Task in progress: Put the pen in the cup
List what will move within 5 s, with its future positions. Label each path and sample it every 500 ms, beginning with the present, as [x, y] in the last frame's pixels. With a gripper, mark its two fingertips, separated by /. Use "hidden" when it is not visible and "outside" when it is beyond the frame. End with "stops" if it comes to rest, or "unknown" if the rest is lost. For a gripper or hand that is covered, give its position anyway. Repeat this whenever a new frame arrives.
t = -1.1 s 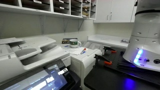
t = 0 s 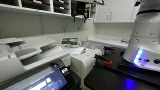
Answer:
marker pen with red cap: [83, 51] [83, 51] [83, 51] [83, 51] [83, 51] [83, 51] [83, 51] [79, 48] [74, 41] [72, 38] [72, 38]
gripper: [84, 23]/[74, 22] [89, 33]/[81, 33] [91, 42]/[83, 42] [88, 46]/[80, 45] [88, 46]/[80, 45] [87, 48]/[80, 48] [85, 51]/[80, 51] [80, 48]/[78, 48] [76, 41]/[74, 41] [73, 39]/[71, 39] [73, 40]/[72, 39]

